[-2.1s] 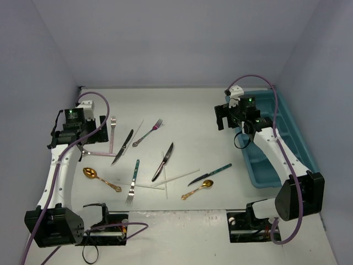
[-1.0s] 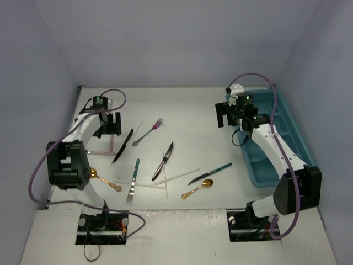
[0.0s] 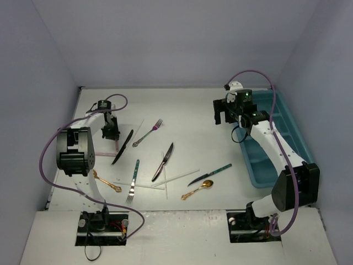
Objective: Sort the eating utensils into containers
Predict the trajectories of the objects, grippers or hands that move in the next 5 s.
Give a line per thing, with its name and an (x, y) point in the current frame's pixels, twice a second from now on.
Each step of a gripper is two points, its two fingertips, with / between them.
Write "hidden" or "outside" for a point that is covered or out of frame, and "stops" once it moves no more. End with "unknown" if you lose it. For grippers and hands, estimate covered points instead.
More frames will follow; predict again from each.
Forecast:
pink-handled fork: (116, 133) (128, 108) (143, 99) (152, 95) (154, 96) (173, 92) (218, 81) (235, 95) (249, 107) (254, 112) (254, 113)
robot's left gripper: (115, 139)/(118, 138) (127, 113)/(129, 113) (151, 104)/(152, 103) (152, 103)/(154, 103) (154, 104)/(156, 104) (149, 106)/(163, 103) (123, 103)/(139, 100) (124, 112)/(140, 110) (123, 115)/(140, 112) (107, 123)/(125, 120) (137, 129)/(147, 135)
robot's right gripper: (215, 117)/(235, 113) (206, 80)/(224, 80) (164, 82)/(176, 83) (152, 93)/(162, 92) (151, 95)/(159, 95) (154, 94)/(156, 94) (214, 82)/(215, 81) (255, 97)/(255, 95) (255, 104)/(254, 101) (250, 100)/(250, 90) (231, 96)/(237, 90)

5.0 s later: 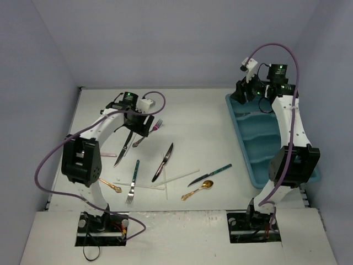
iridescent purple fork: (148, 132) (148, 133) (149, 132) (153, 124) (151, 101) (152, 101) (154, 102) (155, 101) (155, 102) (154, 103) (181, 86)
robot's left gripper: (137, 129)/(147, 135) (145, 134)/(153, 139) (149, 135)/(151, 137) (153, 126)/(154, 126) (151, 104)/(152, 103) (154, 102)/(155, 101) (155, 104)/(156, 103) (155, 103)/(156, 102) (156, 103)/(157, 102) (154, 105)/(160, 102) (151, 111)/(164, 105)
robot's right gripper: (230, 96)/(237, 90) (226, 114)/(232, 111) (225, 113)/(230, 111) (205, 104)/(212, 102) (164, 104)/(171, 101) (150, 117)/(155, 115) (150, 111)/(154, 109) (154, 111)/(158, 110) (156, 110)/(157, 109) (157, 110)/(158, 110) (185, 95)/(186, 94)

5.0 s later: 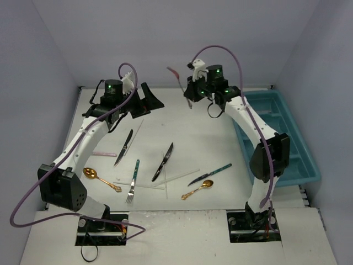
iridescent purple fork: (181, 86) (246, 84) (255, 104) (254, 111) (253, 112) (253, 112) hidden hidden hidden hidden hidden
robot's left gripper: (151, 111)/(164, 105) (148, 119)/(160, 116) (149, 124)/(161, 121) (148, 124)/(160, 121) (123, 122)/(137, 123) (106, 150)/(108, 162) (106, 175)/(103, 190) (103, 163)/(100, 176) (105, 175)/(101, 187) (104, 177)/(102, 183) (103, 179)/(102, 181)
robot's right gripper: (185, 95)/(186, 94) (252, 90)/(253, 89) (263, 102)/(263, 100) (260, 109)/(259, 103) (250, 98)/(250, 89) (218, 110)/(222, 98) (208, 127)/(212, 116) stops

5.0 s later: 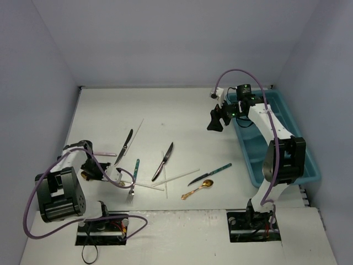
large gold spoon: (101, 178) (104, 175) (127, 142) (144, 120) (155, 118) (164, 132) (171, 143) (171, 147) (172, 149) (174, 147) (203, 132)
robot's left gripper: (103, 179)/(102, 181) (106, 173)/(105, 174) (130, 137)/(130, 138) (147, 120)/(148, 121) (158, 115)/(159, 115) (166, 135)/(167, 135) (173, 143)/(174, 143) (173, 148)/(173, 148) (173, 149)/(174, 149) (168, 147)/(180, 150) (152, 120)/(165, 121)
robot's right gripper: (208, 129)/(212, 119) (207, 128)/(212, 119) (201, 94)/(208, 88) (195, 93)/(202, 96) (200, 93)/(206, 80) (186, 132)/(183, 123) (178, 144)/(174, 140) (180, 144)/(176, 141) (179, 142)/(178, 140) (182, 137)/(181, 136) (215, 122)/(215, 121)

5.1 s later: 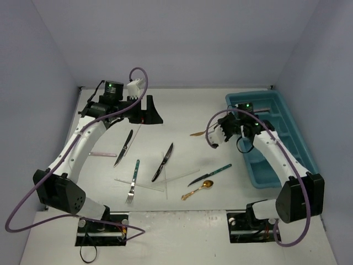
large gold spoon: (207, 130) (249, 120) (260, 116) (261, 123) (258, 131) stops
teal-handled fork: (133, 182) (133, 182) (133, 182) (133, 182) (133, 182) (133, 182) (133, 182) (134, 181) (141, 180) (164, 175) (180, 172)
robot's left gripper: (151, 120)/(164, 122) (149, 129)/(163, 131) (147, 137)/(162, 138) (147, 140)/(161, 140) (153, 140)/(167, 145) (124, 161)/(140, 163) (126, 172)/(139, 173) (133, 173)/(138, 173) (137, 168)/(139, 168) (171, 148)/(173, 148) (186, 165)/(187, 165)
robot's right gripper: (219, 121)/(218, 120) (257, 121)/(257, 120) (271, 115)/(271, 114) (270, 124)/(270, 120) (265, 117)/(266, 108) (248, 117)/(251, 106) (245, 118)/(250, 108) (245, 117)/(250, 107) (237, 116)/(241, 106) (200, 129)/(198, 121) (176, 160)/(172, 156)

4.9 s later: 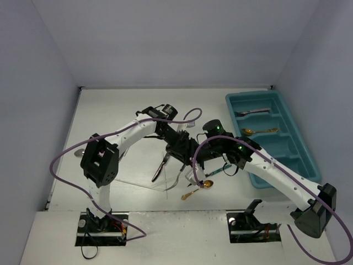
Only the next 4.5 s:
teal-handled fork: (180, 172) (179, 174) (178, 172) (178, 172) (178, 172) (180, 170) (208, 133) (231, 113) (243, 111) (253, 109)
robot's left gripper: (187, 163)/(188, 163) (185, 167)/(186, 166) (183, 165)/(184, 164) (183, 165)/(184, 164) (182, 164)/(184, 164) (169, 154)/(182, 150) (140, 132)/(153, 126) (137, 142)/(151, 136) (130, 144)/(146, 139) (131, 147)/(148, 146)
robot's right gripper: (176, 154)/(172, 149) (179, 172)/(174, 169) (182, 177)/(176, 173) (181, 175)/(174, 171) (177, 172)/(175, 170) (179, 167)/(177, 166) (207, 135)/(206, 133) (251, 106)/(251, 104) (257, 109)/(256, 107) (257, 107)/(255, 102)

